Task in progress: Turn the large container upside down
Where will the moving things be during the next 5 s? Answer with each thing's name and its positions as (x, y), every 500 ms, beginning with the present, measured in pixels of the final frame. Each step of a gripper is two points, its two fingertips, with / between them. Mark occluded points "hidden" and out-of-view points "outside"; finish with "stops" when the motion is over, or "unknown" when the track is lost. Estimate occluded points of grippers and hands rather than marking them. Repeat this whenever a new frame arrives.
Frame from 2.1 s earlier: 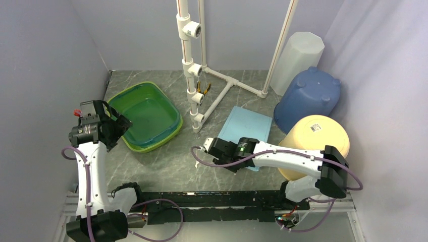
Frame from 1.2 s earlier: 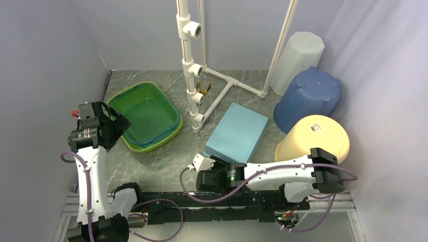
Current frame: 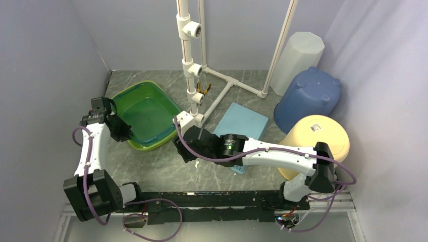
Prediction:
teal translucent tub: (144, 116) (131, 124) (126, 132) (130, 132) (128, 129) (127, 125) (131, 126) (136, 128) (141, 130) stops
lime green tub: (143, 116) (138, 125) (134, 126) (137, 126) (138, 126) (139, 126) (143, 128) (147, 131) (151, 133) (153, 135) (154, 136)
robot's left gripper: (131, 136)/(132, 136) (123, 141)/(124, 140) (120, 155)/(120, 154) (117, 153)/(117, 152) (97, 127)/(98, 126) (110, 122)/(111, 122) (118, 122)/(119, 122) (115, 122)/(127, 115) (114, 116)/(126, 110) (121, 118)/(127, 115) (125, 120)/(125, 120)
robot's right gripper: (179, 151)/(187, 144) (161, 144)/(171, 135) (145, 133)/(158, 121) (152, 132)/(164, 120) (157, 155)/(167, 139) (138, 159)/(146, 142) (133, 161)/(134, 157) (136, 167)/(136, 163) (138, 171)/(138, 167) stops

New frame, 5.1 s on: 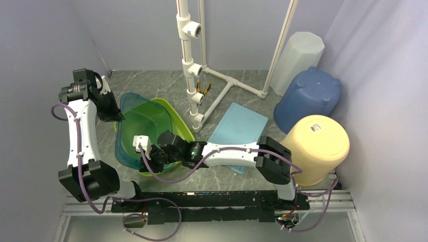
teal translucent tub: (142, 131) (129, 112) (115, 92) (108, 80) (113, 80) (120, 76) (126, 86) (131, 97) (136, 105) (138, 108) (139, 108)
lime green tub: (154, 136) (155, 137) (155, 138) (158, 143) (165, 155) stops
robot's left gripper: (123, 119)/(123, 118) (108, 102)/(108, 102) (90, 82)/(91, 82) (84, 70)/(84, 70) (99, 73)/(99, 73) (121, 73)/(121, 73) (134, 84)/(135, 85) (143, 98)/(144, 100) (146, 109)/(150, 113) (116, 105)/(135, 104) (107, 129)/(120, 116)
robot's right gripper: (140, 170)/(140, 166) (150, 165)/(154, 150) (156, 170)/(163, 158) (166, 178)/(171, 167) (175, 190)/(178, 178) (175, 189)/(178, 176) stops

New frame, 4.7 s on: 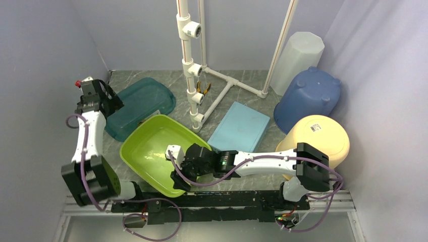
teal translucent tub: (139, 108) (138, 108) (140, 102) (145, 97) stops
robot's left gripper: (102, 116)/(118, 106) (104, 124)/(117, 112) (105, 106)/(118, 98) (112, 87)/(125, 83) (96, 91)/(112, 81) (128, 152)/(139, 135) (131, 170)/(141, 150) (132, 172)/(145, 156) (144, 171)/(154, 159) (134, 166)/(147, 150) (136, 178)/(148, 164)
robot's right gripper: (174, 187)/(177, 175) (172, 188)/(176, 176) (172, 189)/(176, 177) (171, 187)/(175, 174) (175, 173)/(183, 161) (178, 169)/(187, 158) (178, 166)/(187, 154) (179, 162)/(189, 150) stops

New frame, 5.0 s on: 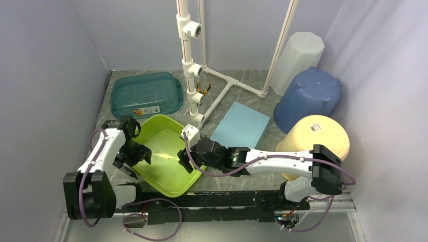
lime green tub: (167, 155) (168, 150) (157, 142) (130, 124) (111, 114) (116, 115) (127, 119) (135, 130) (146, 146) (150, 151) (151, 153)
robot's left gripper: (137, 178)/(149, 164) (144, 171)/(144, 170) (131, 160)/(131, 160) (101, 146)/(101, 146) (75, 124)/(76, 124) (79, 114)/(80, 114) (106, 109)/(107, 109) (134, 119)/(134, 119) (137, 126)/(137, 126) (145, 131)/(146, 132) (148, 134)/(148, 134)
robot's right gripper: (180, 161)/(189, 150) (180, 161)/(190, 150) (180, 160)/(191, 149) (179, 154)/(190, 143) (180, 154)/(190, 143) (180, 154)/(191, 143) (181, 153)/(192, 142) (188, 147)/(201, 137) (192, 144)/(207, 135) (191, 146)/(200, 136) (191, 144)/(192, 141)

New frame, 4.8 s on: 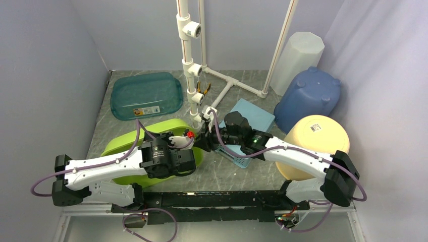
lime green tub: (151, 152) (152, 153) (152, 153) (152, 153) (154, 154) (154, 150) (154, 146) (149, 137) (142, 148) (140, 150) (137, 151)
robot's left gripper: (148, 134)/(148, 134) (146, 134)/(146, 135) (146, 134)/(146, 135) (148, 134)/(148, 135) (148, 135)/(150, 136) (147, 122)/(166, 138) (139, 105)/(163, 116) (101, 99)/(125, 95) (107, 123)/(129, 116) (111, 132)/(132, 124) (112, 134)/(133, 126)
robot's right gripper: (193, 144)/(195, 140) (190, 144)/(190, 144) (193, 146)/(196, 135) (193, 142)/(197, 130) (194, 137)/(194, 136) (194, 136)/(194, 135) (196, 135)/(196, 134) (192, 140)/(192, 140) (182, 156)/(183, 155) (179, 158)/(180, 156) (181, 162)/(185, 153)

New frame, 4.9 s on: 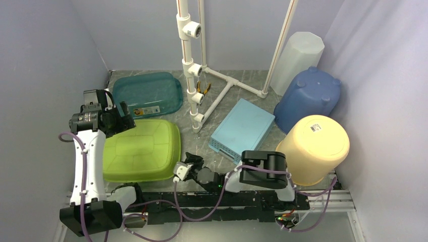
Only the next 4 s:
lime green tub: (137, 150) (136, 153) (136, 154) (135, 154) (135, 153) (137, 151) (143, 147) (147, 144) (147, 144)
robot's left gripper: (112, 134)/(133, 126) (116, 137)/(135, 128) (100, 154)/(115, 138) (100, 164)/(109, 145) (86, 164)/(96, 144) (95, 156)/(105, 138) (105, 142)/(114, 128) (91, 131)/(103, 116) (102, 116)/(116, 103)
robot's right gripper: (181, 162)/(184, 153) (175, 163)/(182, 152) (167, 165)/(182, 153) (167, 163)/(184, 153) (168, 165)/(184, 155) (164, 170)/(177, 158) (158, 174)/(169, 159) (168, 169)/(179, 153) (201, 140)/(220, 129)

